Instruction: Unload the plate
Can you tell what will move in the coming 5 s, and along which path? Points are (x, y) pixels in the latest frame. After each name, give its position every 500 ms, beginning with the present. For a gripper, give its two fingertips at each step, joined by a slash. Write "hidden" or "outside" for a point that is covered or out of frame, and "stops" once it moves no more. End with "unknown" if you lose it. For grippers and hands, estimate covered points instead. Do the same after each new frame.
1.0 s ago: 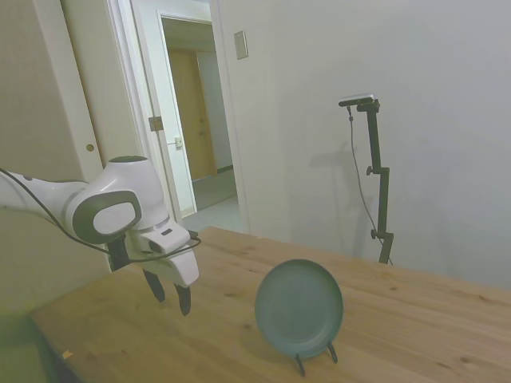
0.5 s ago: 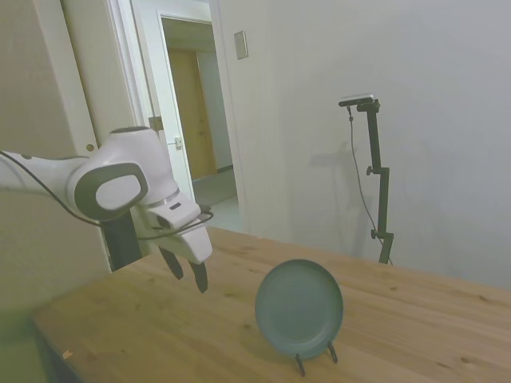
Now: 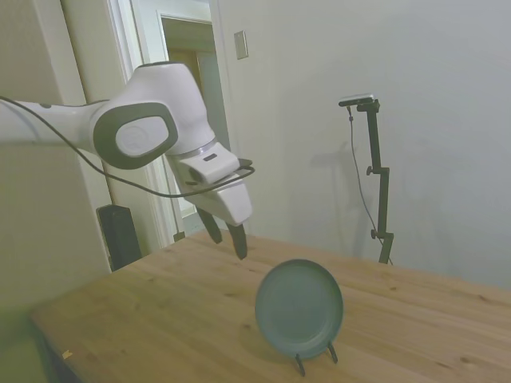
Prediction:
teal plate: (299, 309) (299, 309) (299, 309) (299, 309) (299, 309) (299, 309) (299, 308) (299, 307) (297, 304) (305, 287) (337, 294)
gripper: (250, 254)/(227, 239) (264, 255)/(240, 238) (282, 274)/(255, 251) (306, 271)/(280, 250) (292, 276)/(269, 253) (290, 276)/(267, 253) (288, 274)/(267, 253) (285, 269)/(272, 257) (279, 264)/(278, 262) (280, 253)/(280, 253) (299, 209)/(299, 209)

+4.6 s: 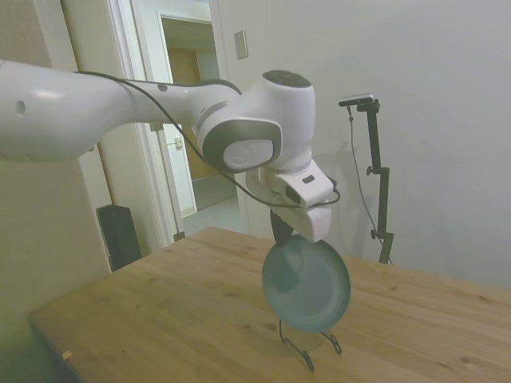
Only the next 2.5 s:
teal plate: (307, 283) (345, 297) (383, 311) (420, 333) (444, 377) hidden
gripper: (282, 246)/(282, 246) (308, 206)/(308, 206) (376, 230)/(376, 230) (391, 279)/(391, 279) (408, 330)/(408, 330) (410, 359)/(410, 359)

